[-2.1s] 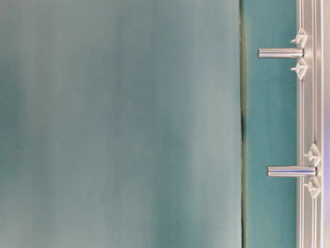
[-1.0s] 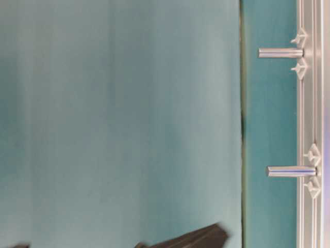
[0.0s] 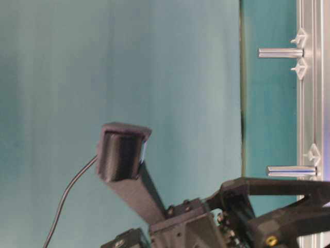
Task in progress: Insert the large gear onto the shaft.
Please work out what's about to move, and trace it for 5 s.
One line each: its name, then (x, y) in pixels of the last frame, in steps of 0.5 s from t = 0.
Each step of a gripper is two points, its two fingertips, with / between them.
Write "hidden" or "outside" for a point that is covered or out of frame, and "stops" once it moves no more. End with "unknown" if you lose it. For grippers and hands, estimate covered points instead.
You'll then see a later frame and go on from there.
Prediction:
large blue gear: hidden hidden hidden hidden hidden hidden hidden (291, 142) (264, 108) (255, 77) (242, 50)
black robot gripper: outside outside outside outside outside outside outside (290, 152)/(260, 138) (258, 116)/(235, 108) (252, 79)/(232, 78) (242, 49)/(225, 52)

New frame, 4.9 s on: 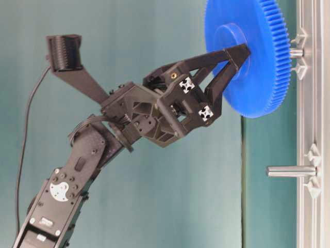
large blue gear: (247, 51) (218, 48) (246, 47) (261, 50) stops
black robot gripper: (248, 49)/(230, 53) (215, 46)/(202, 49) (244, 46)/(229, 47) (258, 47)/(243, 48) (257, 49)/(242, 50) (258, 48)/(242, 50) (257, 49)/(242, 50) (257, 50)/(242, 51) (257, 52)/(241, 52) (240, 37)/(226, 39) (223, 33)/(214, 34)

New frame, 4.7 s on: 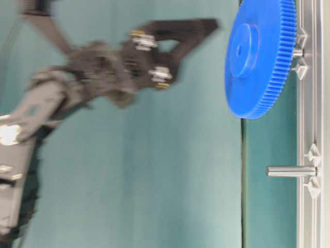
large blue gear: (261, 52) (261, 52) (261, 52) (271, 52) (286, 53) (294, 53) stops
black robot gripper: (217, 24)/(206, 26) (225, 37)/(217, 38) (233, 49)/(229, 49) (205, 60)/(202, 59) (159, 68)/(156, 67) (127, 87)/(124, 85) (110, 118)/(106, 115) (93, 144)/(88, 142) (120, 159)/(115, 156) (129, 163)/(124, 160) (135, 162)/(130, 159)

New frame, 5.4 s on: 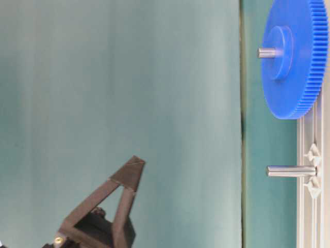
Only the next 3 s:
black robot gripper: (142, 160)/(137, 158) (152, 155)/(147, 152) (152, 155)/(147, 152) (153, 155)/(148, 152) (154, 154)/(148, 151) (156, 154)/(151, 151) (163, 153)/(158, 150)

